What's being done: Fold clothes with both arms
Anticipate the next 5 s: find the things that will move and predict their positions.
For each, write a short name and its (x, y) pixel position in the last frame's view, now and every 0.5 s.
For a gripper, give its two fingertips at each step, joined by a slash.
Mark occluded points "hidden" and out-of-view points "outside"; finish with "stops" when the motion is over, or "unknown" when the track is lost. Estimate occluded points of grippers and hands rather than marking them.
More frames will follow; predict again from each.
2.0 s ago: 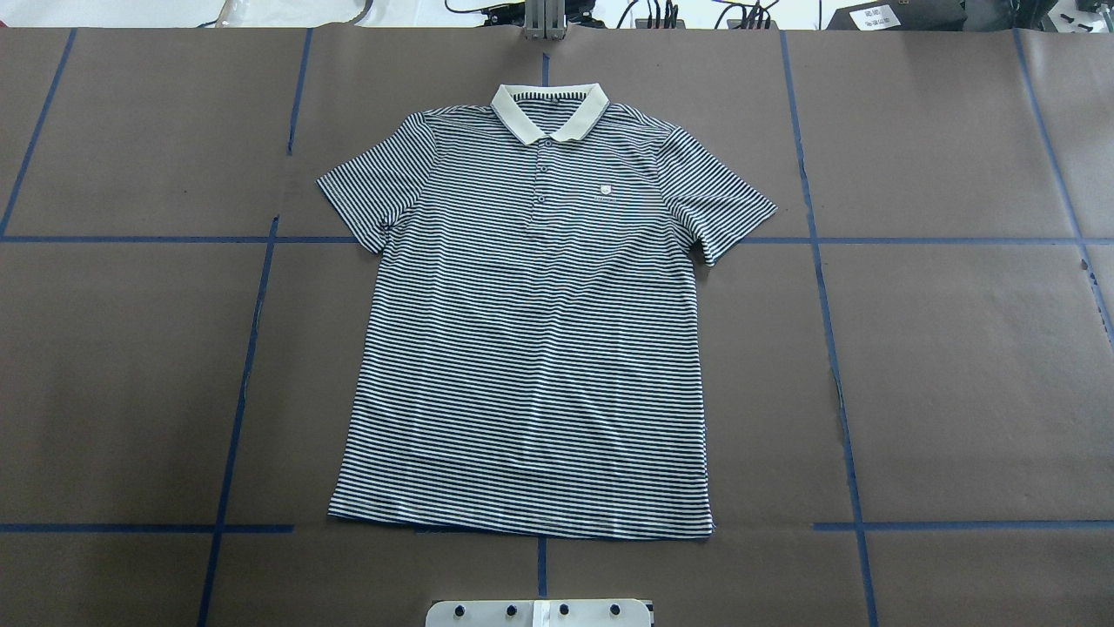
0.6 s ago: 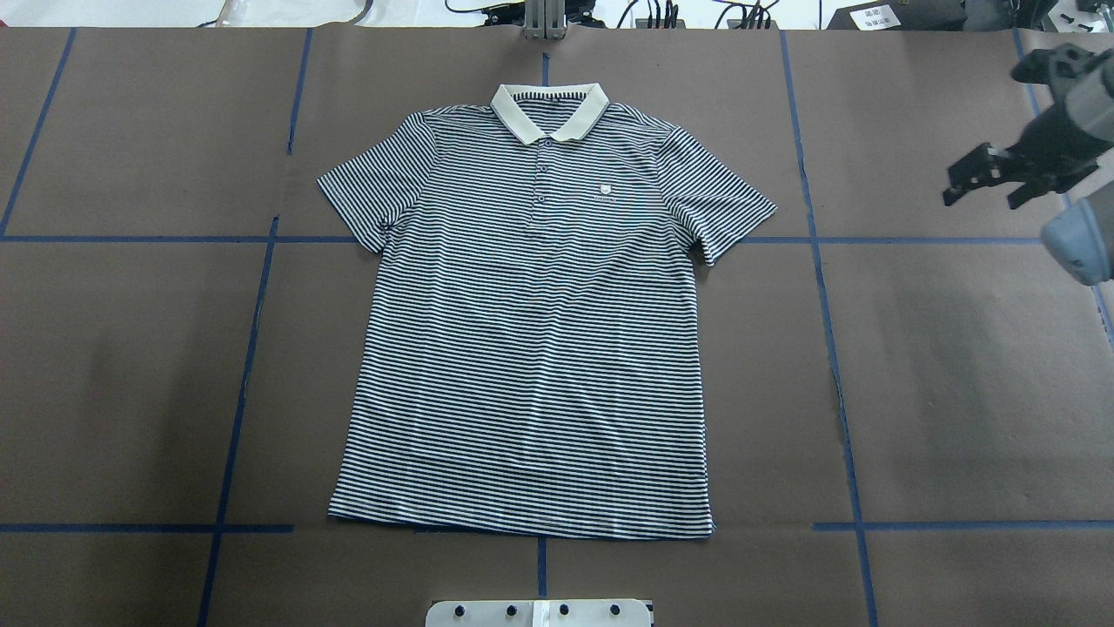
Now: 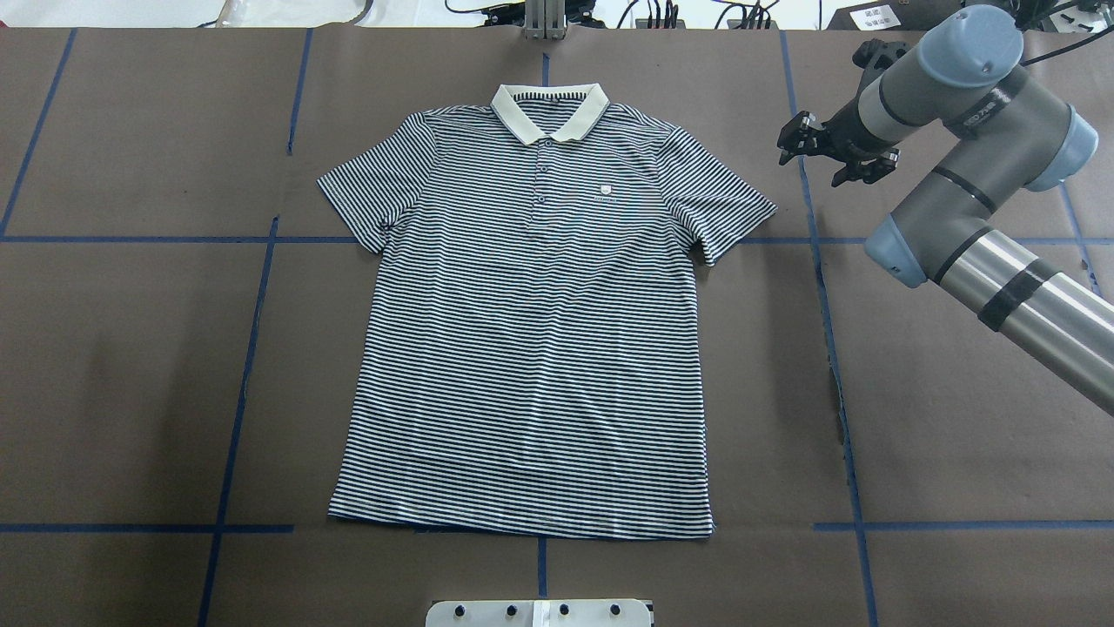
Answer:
robot's left gripper: outside outside outside outside outside outside outside (63, 146)/(116, 153) (229, 143)/(283, 143) (302, 172)/(347, 171) (308, 179)/(345, 178)
robot's right gripper: (783, 162)/(832, 182) (752, 193)/(799, 211) (746, 205)/(785, 219) (752, 209)/(763, 213) (724, 191)/(725, 191) (635, 160)/(636, 160) (585, 176)/(607, 182) (559, 155)/(616, 175) (602, 183)/(660, 203) (613, 181)/(671, 201) (615, 179)/(674, 199)

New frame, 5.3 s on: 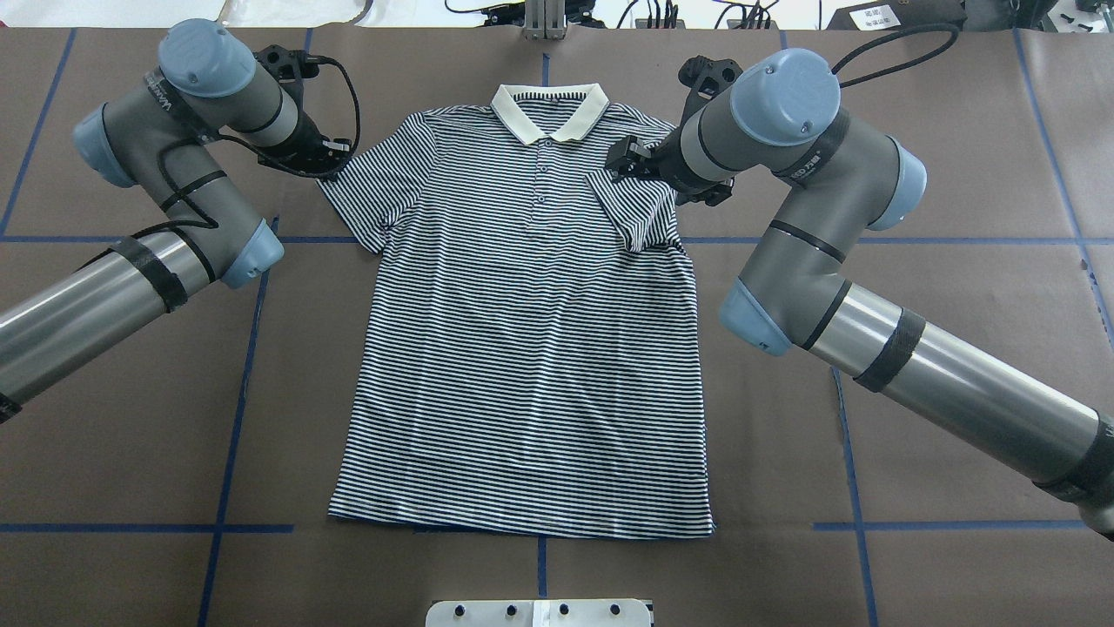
robot's left gripper: (321, 178)/(341, 177) (337, 171)/(337, 171) (313, 173)/(329, 173) (308, 176)/(340, 174) (316, 181)/(345, 179) (340, 181)/(343, 181) (409, 158)/(410, 158) (472, 176)/(473, 176) (477, 163)/(502, 158) (414, 195)/(454, 188) (370, 243)/(410, 237)
robot's right gripper: (618, 178)/(676, 198) (626, 174)/(684, 195) (628, 173)/(686, 193) (630, 173)/(687, 193) (630, 173)/(688, 194) (634, 177)/(692, 198) (636, 171)/(693, 193) (643, 162)/(700, 184) (639, 159)/(696, 183) (621, 272)/(682, 302) (649, 453)/(707, 489)

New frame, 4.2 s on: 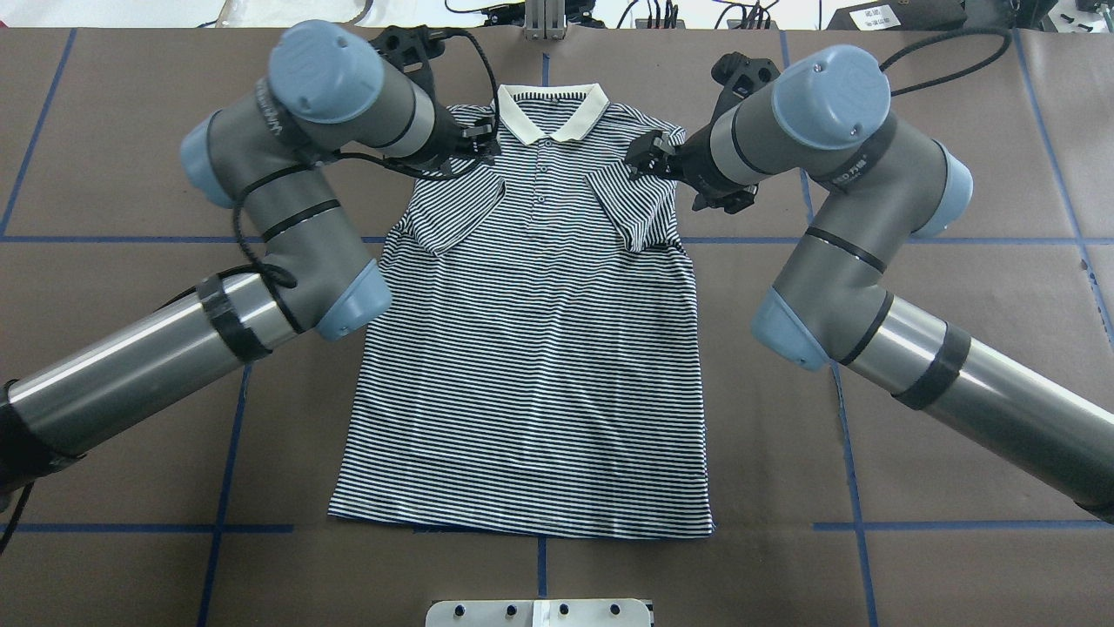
striped polo shirt: (534, 329) (534, 329) (534, 329) (534, 329) (534, 329) (534, 329) (534, 329) (534, 329) (534, 329) (534, 329) (543, 369)
robot's left gripper: (451, 170)/(490, 162) (393, 221)/(432, 214) (355, 252)/(396, 246) (355, 270)/(398, 265) (358, 277)/(402, 272) (346, 290)/(390, 285) (334, 400)/(377, 395) (314, 485)/(358, 479) (319, 501)/(355, 496) (337, 503)/(342, 503) (355, 569)/(356, 569)
robot's right gripper: (634, 183)/(692, 210) (624, 356)/(686, 389) (659, 495)/(712, 531) (673, 509)/(724, 545) (686, 517)/(718, 539) (705, 525)/(706, 526) (702, 523)/(703, 523) (702, 523)/(703, 524) (702, 522)/(703, 523) (703, 523)/(704, 524) (722, 564)/(724, 564)

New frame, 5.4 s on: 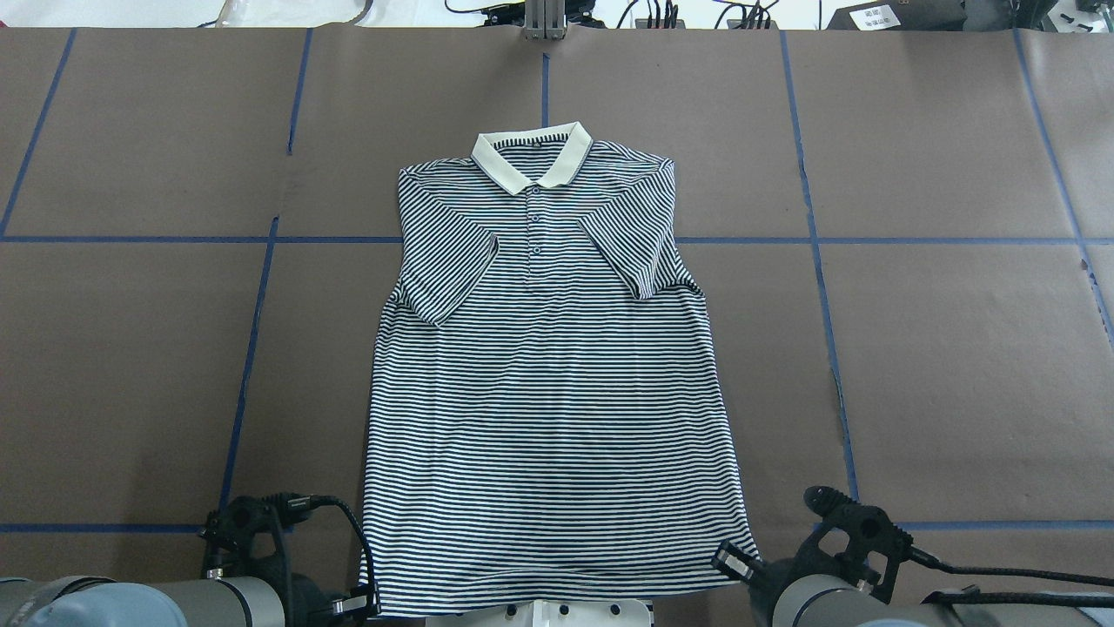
striped polo shirt: (547, 388) (544, 309) (540, 267) (531, 242) (533, 241) (534, 240) (534, 240) (534, 240) (534, 240) (534, 240) (583, 320)
robot's left gripper: (362, 588)/(363, 588) (395, 369)/(395, 369) (364, 199)/(365, 199) (364, 152)/(364, 152) (358, 146)/(364, 146) (351, 142)/(377, 140) (349, 139)/(376, 137) stops
robot's right gripper: (753, 539)/(754, 540) (713, 359)/(714, 359) (699, 223)/(700, 224) (680, 161)/(681, 161) (682, 149)/(683, 150) (670, 142)/(686, 152) (654, 182)/(705, 216) (667, 252)/(715, 288) (671, 294)/(717, 326) (686, 312)/(696, 319) (699, 364)/(700, 365)

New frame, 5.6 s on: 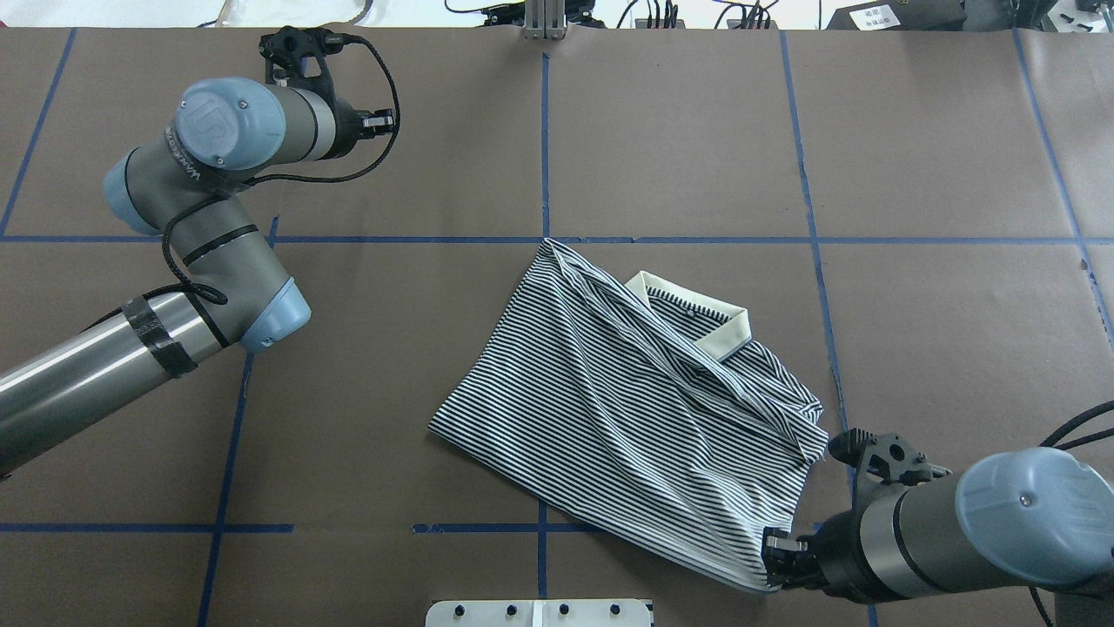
striped polo shirt: (639, 413) (639, 420) (639, 421) (639, 421) (639, 421) (639, 421) (613, 413) (562, 389) (491, 322) (484, 314) (477, 307)
robot's left gripper: (358, 132)/(388, 129) (379, 208)/(413, 199) (400, 306)/(438, 290) (424, 392)/(466, 372) (423, 428)/(466, 407) (423, 436)/(461, 418) (434, 410)/(436, 409) (371, 300)/(373, 299) (381, 160)/(382, 159) (328, 100)/(356, 93) (295, 101)/(323, 93)
robot's right gripper: (769, 565)/(776, 568) (758, 521)/(814, 544) (753, 386)/(815, 419) (765, 337)/(825, 370) (761, 336)/(821, 368) (756, 334)/(817, 366) (754, 332)/(815, 364) (752, 326)/(812, 359) (740, 314)/(799, 348) (648, 300)/(707, 333) (541, 333)/(605, 361)

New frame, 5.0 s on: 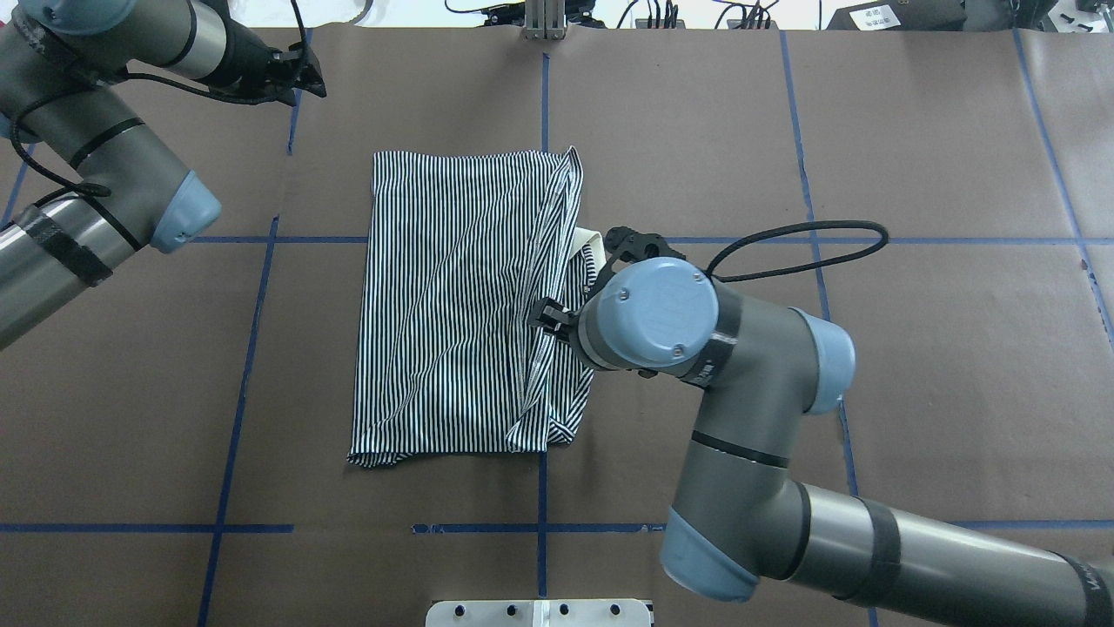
robot's right gripper: (548, 331)/(611, 359) (501, 362)/(564, 379) (497, 375)/(559, 386) (517, 387)/(580, 395) (599, 394)/(664, 397) (626, 386)/(693, 386) (571, 363)/(629, 388) (540, 368)/(583, 403) (540, 383)/(581, 420) (544, 391)/(585, 426) (562, 408)/(565, 410)

